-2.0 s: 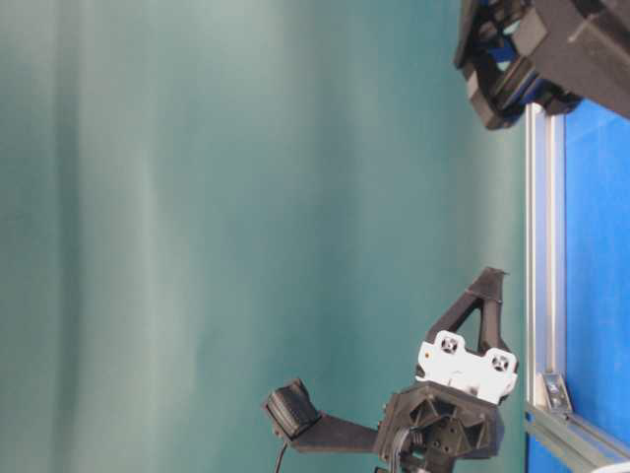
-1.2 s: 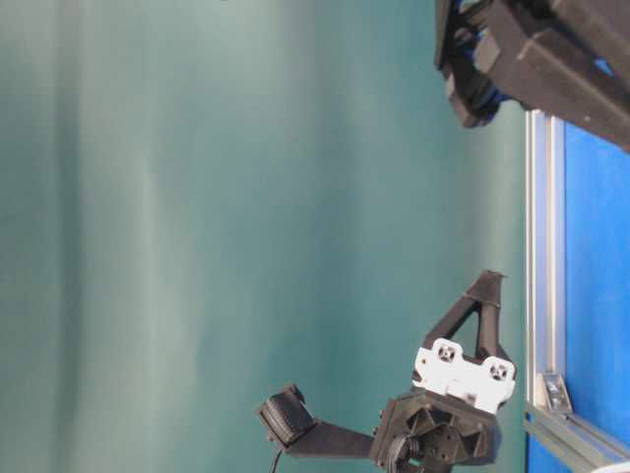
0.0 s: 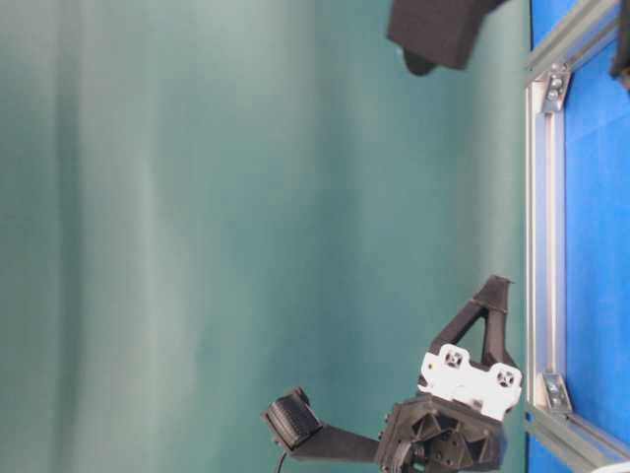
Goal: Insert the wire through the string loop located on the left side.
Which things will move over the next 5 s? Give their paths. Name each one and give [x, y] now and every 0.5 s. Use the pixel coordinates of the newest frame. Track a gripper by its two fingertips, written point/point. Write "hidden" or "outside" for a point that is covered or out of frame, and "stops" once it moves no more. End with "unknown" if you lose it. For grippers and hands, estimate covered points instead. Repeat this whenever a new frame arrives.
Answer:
black USB wire: hidden hidden hidden hidden hidden hidden hidden hidden [622, 259] [615, 279] [614, 337]
right gripper: outside outside outside outside outside outside outside outside [622, 215]/[615, 219] [615, 239]/[609, 243] [614, 298]/[608, 302]

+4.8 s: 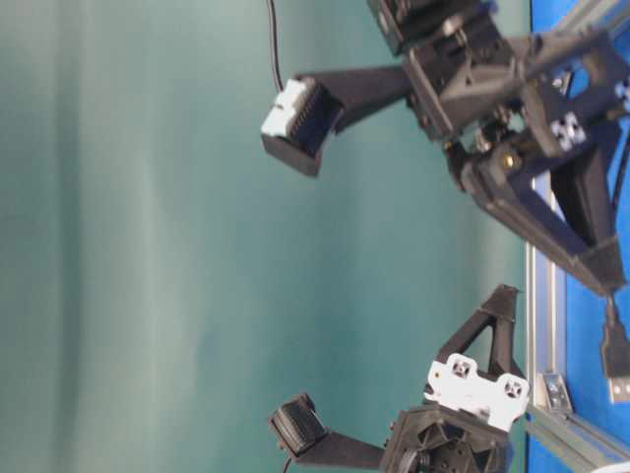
black USB wire: [614, 327] [614, 353] [613, 379] [612, 395] [612, 395] [615, 415] [620, 457] [624, 467] stops
left gripper: [511, 287]/[507, 286] [511, 287]/[507, 286] [511, 287]/[507, 286] [511, 287]/[507, 286] [511, 287]/[507, 286] [511, 287]/[507, 286] [511, 287]/[507, 286] [512, 298]/[508, 297] [514, 410]/[509, 408] outside outside
right gripper: [614, 289]/[607, 293] [615, 313]/[608, 317] [615, 338]/[608, 342] [615, 353]/[608, 357] [615, 354]/[608, 358] [618, 382]/[611, 386] [623, 445]/[616, 448] [622, 462]/[615, 465] stops

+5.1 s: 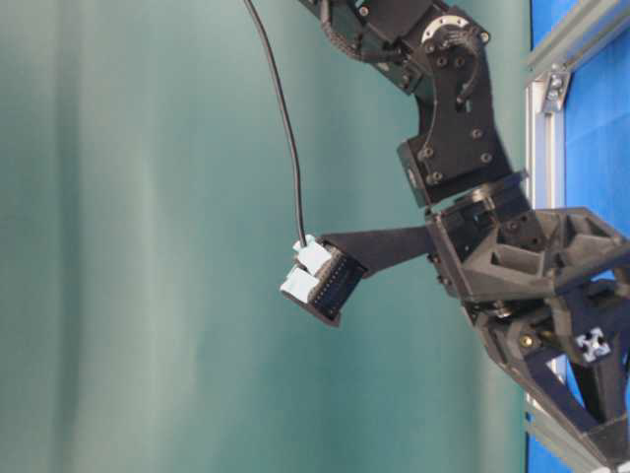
black USB wire: [624, 467] [624, 467] [623, 468] [622, 468] [622, 468] [622, 468] [622, 460] [623, 414] [620, 395] [612, 417] [604, 440]
right gripper: [622, 462]/[615, 465] [622, 462]/[615, 465] [625, 461]/[615, 465] [626, 461]/[615, 465] [626, 461]/[615, 465] [626, 461]/[616, 465] [626, 462]/[616, 466] [617, 466]/[608, 468] [614, 463]/[604, 464] [621, 450]/[609, 447] [628, 436]/[614, 430]

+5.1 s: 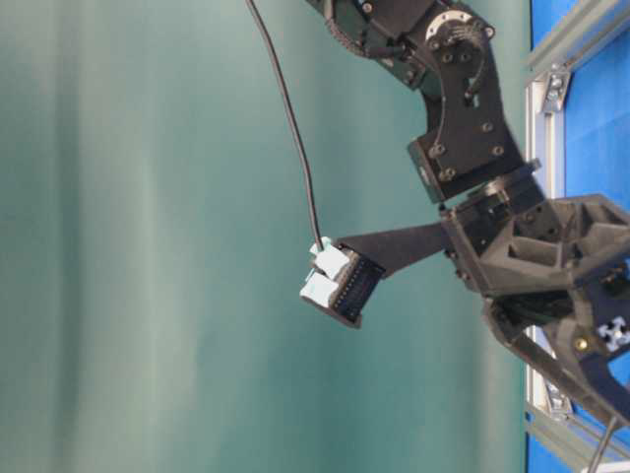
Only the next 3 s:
black USB wire: [602, 444] [611, 452] [617, 456] [616, 454] hidden hidden hidden
right gripper: [628, 434]/[615, 427] [628, 434]/[617, 426] [628, 434]/[619, 425] [628, 434]/[619, 425] [628, 434]/[619, 425] [605, 452]/[594, 450] [591, 463]/[579, 465]

